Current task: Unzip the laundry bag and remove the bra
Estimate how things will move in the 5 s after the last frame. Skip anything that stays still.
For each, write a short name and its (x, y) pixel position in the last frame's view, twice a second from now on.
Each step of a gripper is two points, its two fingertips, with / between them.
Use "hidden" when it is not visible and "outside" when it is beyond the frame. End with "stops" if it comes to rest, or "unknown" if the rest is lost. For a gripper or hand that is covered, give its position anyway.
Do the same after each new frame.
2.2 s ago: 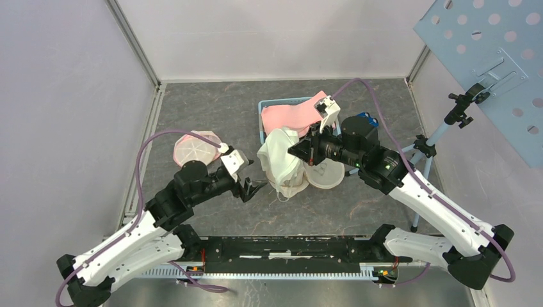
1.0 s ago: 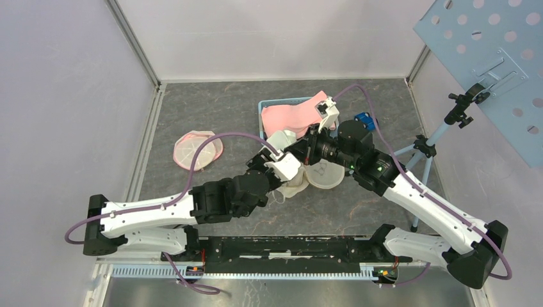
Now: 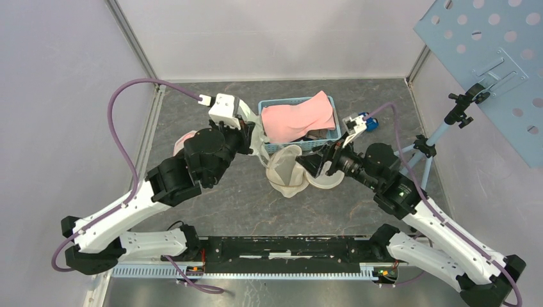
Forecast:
pale green bra: (253, 130) (254, 127) (255, 128) (255, 128) (252, 126) (254, 129) (257, 131) (271, 147) (269, 161) (263, 171) (277, 192)
robot's left gripper: (253, 122)/(253, 122) (251, 118)/(251, 118) (250, 119)/(250, 119) (251, 115)/(251, 115) (251, 112)/(251, 112) (255, 115)/(255, 115) (261, 119)/(261, 119) (255, 124)/(269, 116) (227, 129)/(250, 140) (255, 159)/(259, 163) (270, 177)/(270, 177)
robot's right gripper: (297, 156)/(312, 148) (299, 158)/(314, 153) (294, 158)/(303, 155) (291, 137)/(303, 127) (275, 140)/(288, 123) (262, 150)/(275, 128) (254, 144)/(268, 127) (270, 129)/(270, 129) (274, 143)/(274, 143) (275, 152)/(275, 152) (270, 174)/(274, 156)

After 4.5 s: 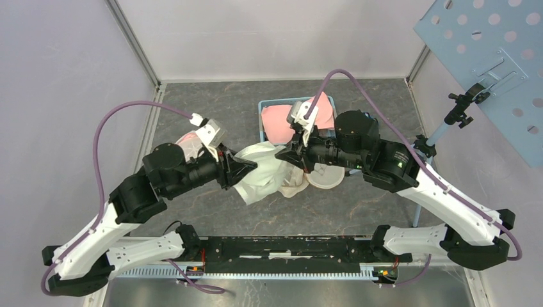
pale green bra: (262, 171) (278, 194) (277, 198) (279, 168) (274, 138) (274, 127) (274, 124) (272, 122) (272, 121) (284, 112) (294, 104)
robot's left gripper: (254, 159)/(258, 164) (271, 179)/(271, 179) (271, 183)/(271, 183) (244, 152)/(263, 165) (249, 164)/(262, 167) (262, 152)/(267, 161) (260, 152)/(263, 154) (269, 151)/(272, 156) (264, 150)/(264, 153) (268, 140)/(268, 140) (282, 122)/(282, 122)
robot's right gripper: (276, 153)/(276, 153) (269, 173)/(272, 156) (272, 178)/(272, 177) (279, 146)/(279, 146) (285, 113)/(285, 113) (281, 107)/(281, 107) (286, 102)/(286, 102) (285, 100)/(285, 100) (285, 100)/(285, 100) (314, 89)/(314, 89) (329, 91)/(329, 91)

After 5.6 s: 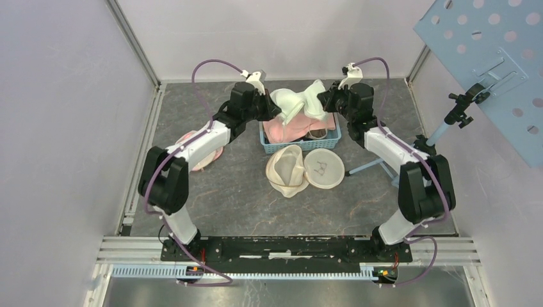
pale green bra: (299, 103) (299, 116) (299, 121) stops
robot's left gripper: (281, 110)/(281, 110) (278, 123)/(278, 123) (267, 123)/(277, 123) (264, 109)/(281, 111) (270, 120)/(287, 122) (267, 115)/(286, 117) (262, 128)/(280, 131) (267, 146)/(286, 150) (266, 145)/(285, 148) (266, 145)/(285, 148) (260, 139)/(281, 143)
robot's right gripper: (320, 95)/(320, 95) (319, 107)/(320, 107) (321, 106)/(330, 106) (320, 97)/(325, 96) (317, 113)/(320, 112) (313, 105)/(322, 104) (327, 121)/(338, 118) (333, 161)/(343, 158) (340, 166)/(347, 164) stops

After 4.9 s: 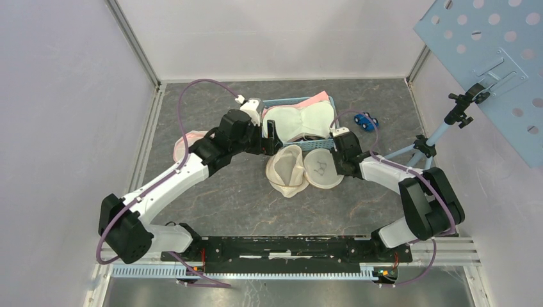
beige mesh laundry bag: (305, 170) (303, 168) (303, 168) (303, 172) (303, 172) (298, 173) (288, 174) (284, 176) (283, 176) (282, 175) (283, 168)
robot's left gripper: (261, 140)/(281, 144) (256, 137)/(277, 141) (253, 149)/(274, 153) (253, 165)/(267, 165) (260, 169)/(269, 168) (254, 166)/(254, 166) (237, 175)/(237, 175) (236, 175)/(236, 175) (237, 173)/(237, 173) (239, 172)/(239, 172) (245, 157)/(245, 157)
robot's right gripper: (340, 168)/(345, 167) (342, 164)/(342, 164) (346, 146)/(346, 146) (346, 141)/(346, 141) (341, 156)/(347, 154) (337, 160)/(347, 156) (333, 178)/(343, 175) (328, 177)/(338, 175) (320, 166)/(330, 164) (319, 168)/(320, 167) (316, 144)/(316, 144)

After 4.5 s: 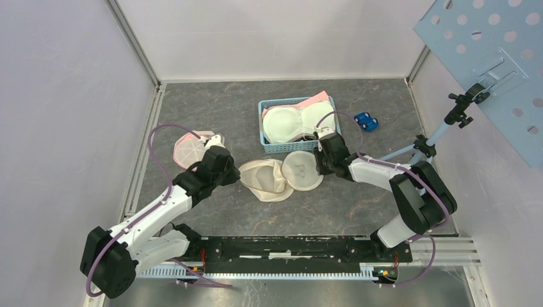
beige mesh laundry bag: (282, 176) (283, 169) (279, 148) (279, 159) (275, 170) (267, 179) (263, 180) (264, 181) stops
robot's left gripper: (238, 172)/(238, 172) (244, 160)/(244, 160) (246, 150)/(246, 150) (251, 165)/(251, 165) (252, 169)/(252, 169) (245, 173)/(250, 172) (219, 172)/(234, 166) (229, 162)/(243, 158) (251, 169)/(264, 173) (241, 187)/(257, 192) (228, 181)/(243, 188)
robot's right gripper: (318, 168)/(322, 167) (317, 150)/(317, 150) (317, 126)/(317, 126) (310, 137)/(310, 137) (291, 152)/(291, 152) (264, 166)/(264, 166) (254, 180)/(255, 179) (251, 173)/(261, 162) (280, 154)/(293, 144) (283, 159)/(296, 149) (285, 158)/(298, 148)

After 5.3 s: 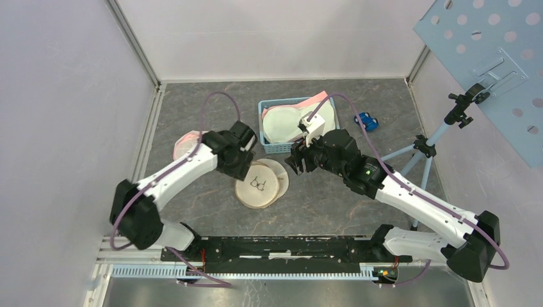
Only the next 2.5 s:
beige mesh laundry bag: (261, 184) (261, 184) (253, 186) (246, 187) stops
robot's left gripper: (224, 171)/(240, 178) (259, 174)/(272, 185) (238, 188)/(249, 200) (230, 175)/(246, 191) (216, 139)/(239, 147) (202, 153)/(226, 151)
robot's right gripper: (286, 158)/(299, 148) (287, 159)/(305, 145) (290, 157)/(309, 143) (291, 158)/(310, 144) (300, 146)/(321, 131) (315, 150)/(336, 138)

